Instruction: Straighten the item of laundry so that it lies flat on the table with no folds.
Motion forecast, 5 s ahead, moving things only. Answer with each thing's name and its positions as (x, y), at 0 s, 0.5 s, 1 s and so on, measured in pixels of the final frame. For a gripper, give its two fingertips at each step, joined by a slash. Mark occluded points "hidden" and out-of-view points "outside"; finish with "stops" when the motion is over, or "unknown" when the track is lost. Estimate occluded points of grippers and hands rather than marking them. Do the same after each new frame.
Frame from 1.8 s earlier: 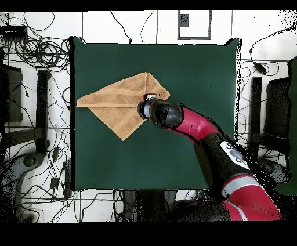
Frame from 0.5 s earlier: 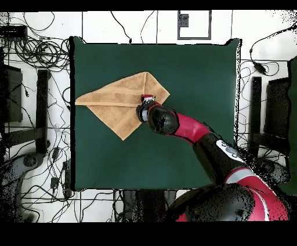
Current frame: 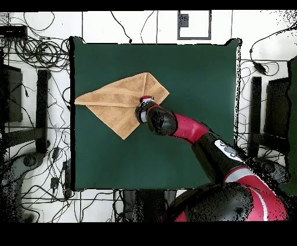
tan towel: (125, 102) (125, 102) (125, 101) (123, 101) (121, 101) (121, 101) (123, 101) (126, 103) (128, 106) stops
gripper: (143, 102)/(143, 103) (143, 102)/(143, 102) (142, 102)/(142, 102) (134, 104)/(134, 104) (127, 111)/(127, 111) (127, 108)/(127, 109) (135, 102)/(135, 102) (145, 98)/(145, 98) (156, 101)/(156, 101) (161, 98)/(161, 98) (158, 94)/(158, 94)

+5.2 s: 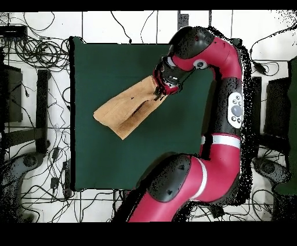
tan towel: (129, 107) (153, 125) (181, 145) (207, 160) (209, 161) stops
gripper: (158, 98)/(158, 98) (176, 120)/(176, 120) (226, 164)/(226, 164) (254, 187)/(254, 187) (243, 168)/(244, 168) (235, 146)/(235, 146) (236, 140)/(236, 140) (235, 133)/(235, 133) (220, 124)/(220, 124) (186, 118)/(186, 118) (173, 120)/(173, 120)

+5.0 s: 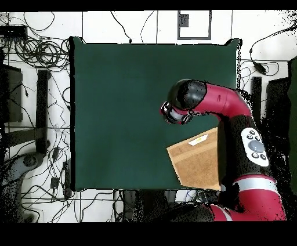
gripper: (173, 120)/(173, 120) (193, 133)/(193, 133) (207, 139)/(207, 139) (208, 135)/(208, 135) (212, 120)/(212, 120) (216, 122)/(216, 122) (214, 123)/(214, 123) (213, 120)/(213, 120) (214, 120)/(214, 120) (208, 124)/(208, 124) (207, 123)/(209, 125)

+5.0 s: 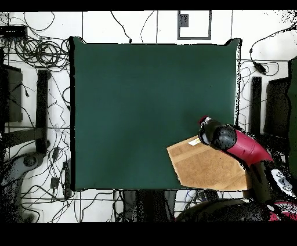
gripper: (206, 122)/(210, 126) (205, 121)/(210, 127) (200, 126)/(206, 132) (189, 137)/(196, 143) (195, 134)/(202, 141) (201, 131)/(207, 137) (210, 126)/(217, 132) (214, 123)/(221, 130) (216, 122)/(221, 129) (212, 119)/(218, 126) (212, 119)/(217, 125)

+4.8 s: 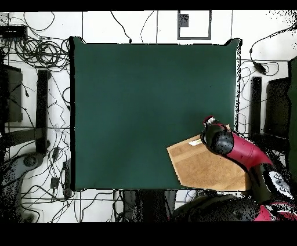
gripper: (212, 119)/(217, 125) (212, 119)/(217, 125) (210, 119)/(216, 126) (210, 120)/(215, 126) (214, 125)/(220, 131) (216, 130)/(221, 135) (218, 133)/(218, 133) (218, 133)/(218, 133) (218, 134)/(218, 134) (216, 133)/(221, 138) (217, 132)/(223, 138)

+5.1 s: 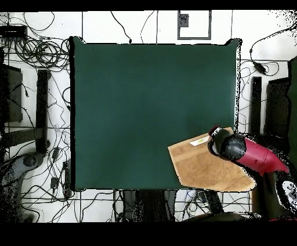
tan towel: (211, 162) (211, 162) (211, 162) (211, 161) (211, 161) (211, 161) (211, 161) (209, 160) (204, 156) (196, 149) (189, 143)
gripper: (217, 132)/(223, 138) (216, 133)/(223, 139) (213, 134)/(219, 140) (212, 134)/(218, 140) (214, 135)/(214, 135) (214, 135)/(214, 135) (214, 136)/(214, 136) (210, 134)/(210, 134) (202, 128)/(202, 128) (197, 121)/(197, 121) (188, 113)/(188, 113)

